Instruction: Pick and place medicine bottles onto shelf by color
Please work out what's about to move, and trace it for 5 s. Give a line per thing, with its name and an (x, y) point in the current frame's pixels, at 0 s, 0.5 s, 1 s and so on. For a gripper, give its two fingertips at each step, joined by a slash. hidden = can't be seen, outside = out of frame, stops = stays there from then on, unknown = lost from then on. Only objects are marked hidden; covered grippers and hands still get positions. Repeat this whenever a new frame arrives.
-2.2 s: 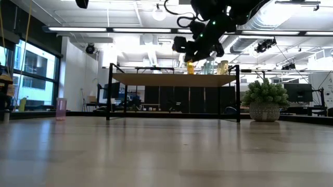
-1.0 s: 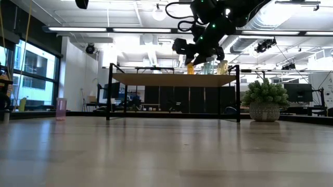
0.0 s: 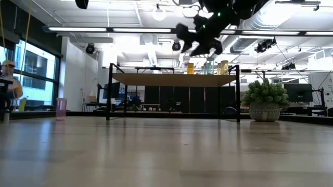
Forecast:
robot's right gripper: (182, 53)/(189, 56) (180, 3)/(182, 12) outside outside outside outside outside outside outside outside outside

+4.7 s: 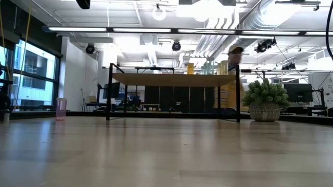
orange medicine bottle: hidden hidden hidden hidden (188, 10) (185, 7) (183, 4) (179, 3) (164, 2) hidden hidden
robot's left gripper: outside outside outside outside (186, 16)/outside (184, 16)/(185, 0) (185, 11)/(186, 2) (185, 12)/(185, 5) (168, 2)/outside outside (174, 1)/outside
robot's right gripper: outside outside outside (204, 0)/(204, 7) outside/(198, 6) outside/(193, 3) outside/(193, 3) outside/(195, 6) (219, 9)/(219, 23) outside/(190, 4) outside/(176, 3)

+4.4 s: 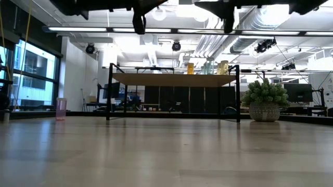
orange medicine bottle: hidden hidden hidden (164, 1) (164, 0) (163, 0) (163, 0) (166, 3) (179, 15) (187, 29) (188, 44)
robot's left gripper: outside (173, 1)/outside (173, 1)/outside (173, 3)/outside (173, 4)/outside outside (172, 0)/outside (172, 6)/outside (168, 7)/outside outside outside
robot's right gripper: outside/(195, 3) outside/(178, 5) outside/(176, 4) outside/(170, 7) outside/(163, 0) outside outside outside outside (181, 34)/(186, 36) (184, 61)/(189, 61)

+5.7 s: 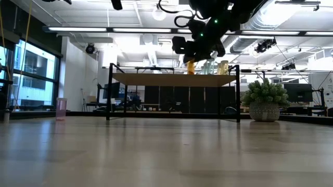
robot's left gripper: outside outside outside outside outside outside outside outside outside (43, 77)/(50, 76) (58, 92)/(68, 93)
robot's right gripper: (184, 62)/(190, 62) (184, 62)/(189, 63) (182, 63)/(187, 63) (181, 63)/(188, 63) (178, 61)/(189, 63) (177, 50)/(188, 54) (174, 15)/(181, 24) outside outside outside/(186, 2) outside/(186, 3)

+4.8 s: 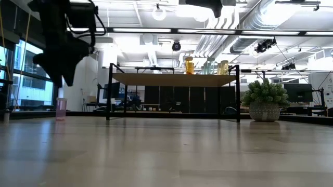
pink medicine bottle: (61, 109) (61, 109) (61, 109) (61, 109) (63, 65) (117, 44) (129, 55) (131, 70) stops
robot's left gripper: (60, 88)/(69, 86) (58, 100)/(66, 101) (61, 102)/(66, 104) (61, 103)/(65, 103) (65, 61)/(66, 59) (118, 31)/(119, 28) (131, 60)/(133, 60) (128, 67)/(130, 67) (130, 67)/(132, 67) (131, 66)/(134, 65) (146, 34)/(151, 27)
robot's right gripper: outside/(186, 3) outside/(186, 4) outside/(187, 5) outside/(187, 5) outside/(187, 6) outside/(188, 8) stops

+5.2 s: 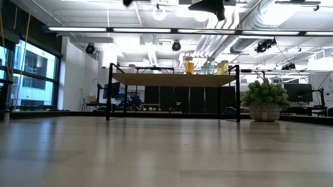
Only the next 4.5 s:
robot's left gripper: (151, 1)/outside outside outside outside outside stops
robot's right gripper: outside/(188, 9) outside/(188, 8) outside/(187, 6) outside/(209, 2) outside outside outside outside outside outside

